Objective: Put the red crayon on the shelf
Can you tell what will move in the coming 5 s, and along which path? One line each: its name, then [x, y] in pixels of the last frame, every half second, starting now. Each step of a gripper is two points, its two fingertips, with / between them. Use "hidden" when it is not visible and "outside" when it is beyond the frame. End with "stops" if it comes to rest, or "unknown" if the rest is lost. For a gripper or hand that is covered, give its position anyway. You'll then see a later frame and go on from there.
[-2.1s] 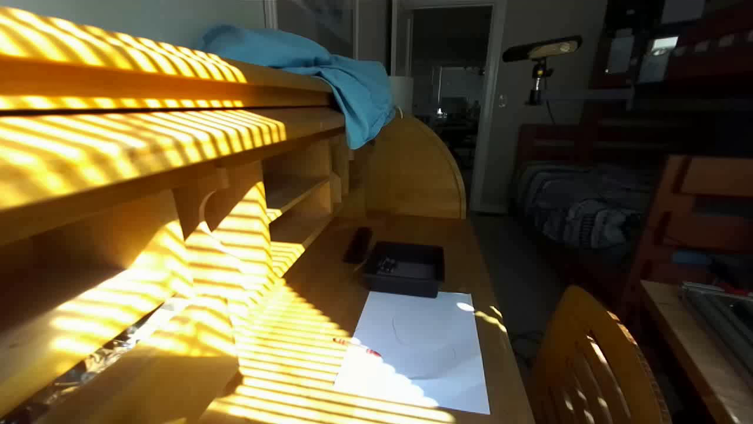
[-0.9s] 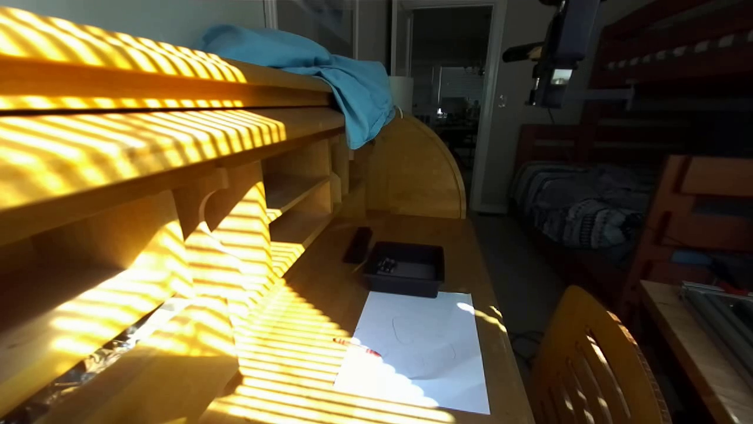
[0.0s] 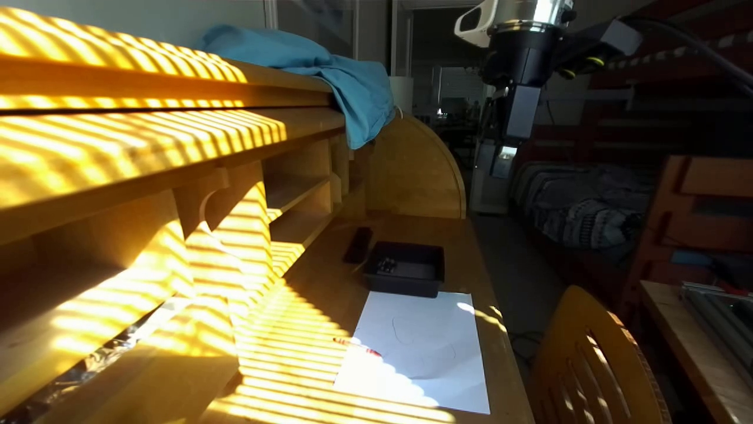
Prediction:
gripper: [482, 169]/[496, 177] [473, 175]/[491, 186] [451, 206]/[467, 224] [448, 237]/[461, 259] [449, 242]/[458, 263] [421, 273]/[419, 298] [389, 292]/[382, 319] [372, 307]/[363, 336] [371, 312]/[361, 341] [372, 320]/[363, 350] [370, 324]/[360, 355]

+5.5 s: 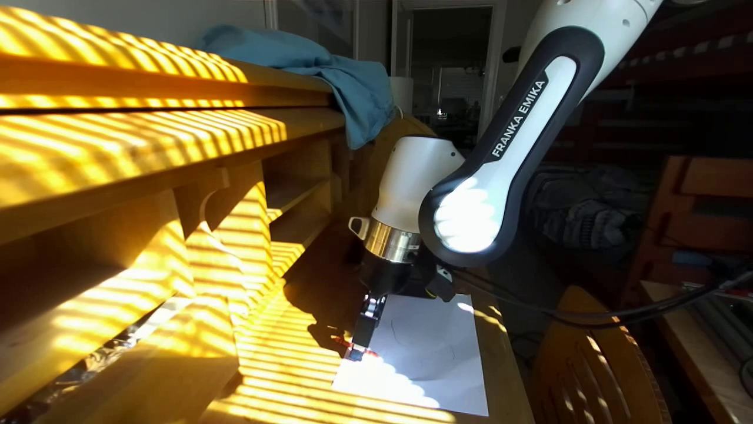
red crayon: [354, 346] [353, 346] [352, 346] [351, 344] [358, 323] [360, 291] [358, 258] [349, 238] [341, 226] [334, 222] [327, 224]
gripper: [364, 336]/[357, 358] [359, 340]/[355, 351] [357, 345]/[356, 348] [357, 342]/[356, 345] [363, 321]/[362, 324] [365, 289]/[364, 292] [361, 256]/[360, 258] [353, 236]/[352, 238] [343, 225]/[342, 227] [338, 219]/[336, 221] [330, 224]/[329, 226]

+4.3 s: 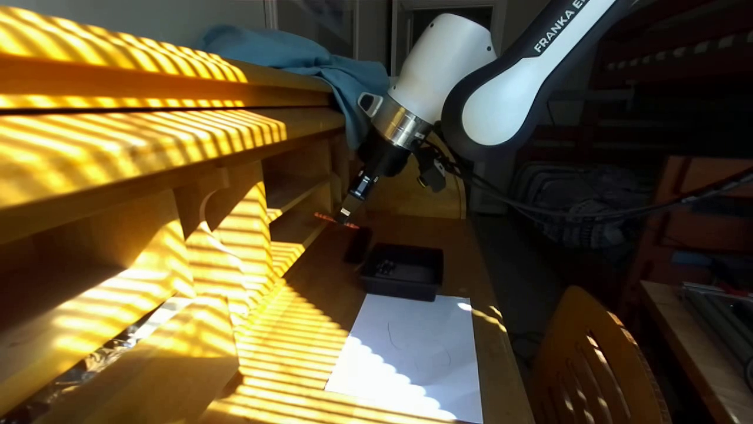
red crayon: [337, 221] [330, 223] [322, 224] [316, 221] stops
gripper: [340, 220]/[339, 222] [334, 221]/[333, 223] [325, 225]/[324, 227] [319, 221]/[318, 223] [318, 219]/[316, 221] [315, 214]/[312, 219] [320, 205]/[308, 221] [333, 206]/[314, 222] [353, 220]/[331, 237] [372, 233]/[352, 253] [399, 250]/[385, 274]

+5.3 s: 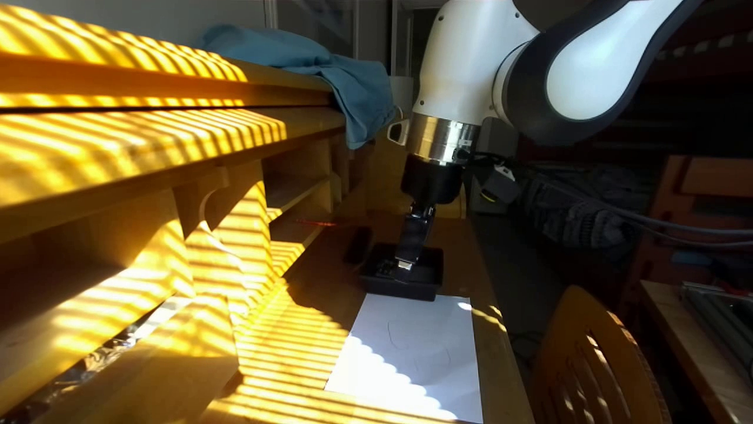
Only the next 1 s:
gripper: [412, 254]/[401, 280] [430, 257]/[422, 283] [435, 259]/[429, 286]

